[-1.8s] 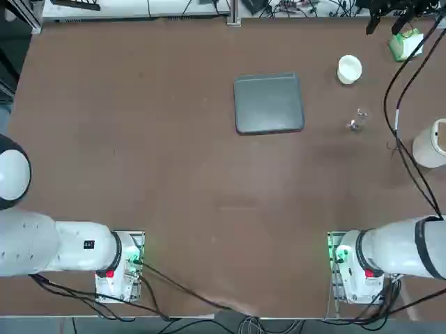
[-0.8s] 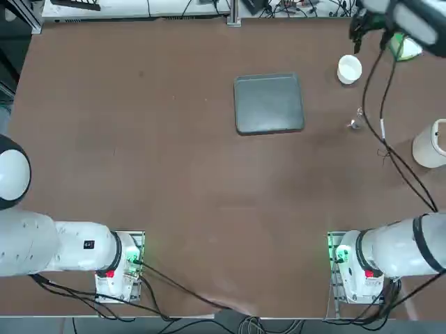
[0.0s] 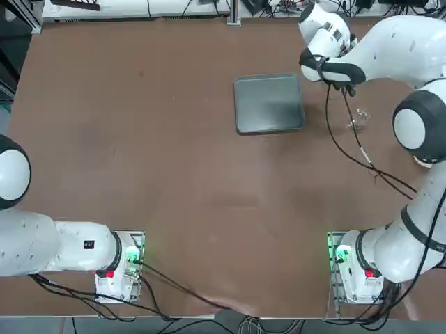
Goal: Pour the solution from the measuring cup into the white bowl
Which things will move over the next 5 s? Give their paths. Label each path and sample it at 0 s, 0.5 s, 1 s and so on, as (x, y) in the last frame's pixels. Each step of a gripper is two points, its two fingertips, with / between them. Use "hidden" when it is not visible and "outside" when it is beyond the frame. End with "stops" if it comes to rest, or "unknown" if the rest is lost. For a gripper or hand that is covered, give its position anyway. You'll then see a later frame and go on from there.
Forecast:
small clear measuring cup: (358, 120) (358, 120) (358, 120) (358, 120) (358, 120) (358, 120) (359, 117) (363, 101) hidden hidden hidden
right gripper: (353, 95)/(365, 81) (350, 114)/(363, 98) (350, 125)/(363, 109) (353, 128)/(365, 112) (357, 130)/(367, 114) (360, 130)/(368, 115) (362, 126)/(368, 114) (364, 112)/(371, 99) (364, 91)/(370, 78) (361, 76)/(367, 64) (354, 70)/(363, 59)

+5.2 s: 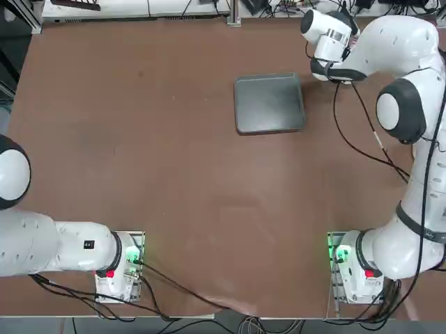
small clear measuring cup: hidden (346, 65) (345, 65) (343, 62) (343, 59) (347, 56) (353, 54) (356, 54) (360, 65) (364, 93) (363, 108)
right gripper: (351, 69)/(362, 59) (344, 67)/(358, 64) (341, 62)/(352, 69) (340, 55)/(347, 70) (341, 52)/(346, 68) (344, 49)/(350, 66) (349, 46)/(355, 65) (351, 47)/(357, 66) (357, 61)/(364, 74) (362, 99)/(369, 90) (364, 116)/(370, 105)

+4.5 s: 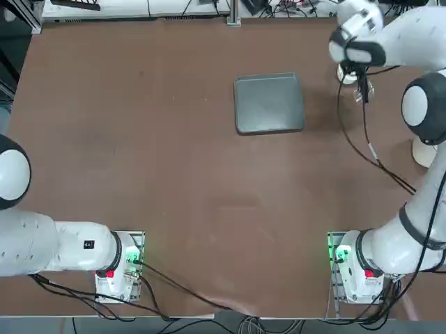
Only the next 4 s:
small clear measuring cup: (364, 93) (363, 108) (363, 123) (363, 127) stops
right gripper: (362, 99)/(369, 90) (364, 116)/(370, 105) (366, 133)/(372, 120) (366, 138)/(373, 121) (358, 130)/(368, 113) (346, 105)/(361, 95) (349, 66)/(363, 76) (366, 47)/(390, 53) (380, 40)/(406, 41)

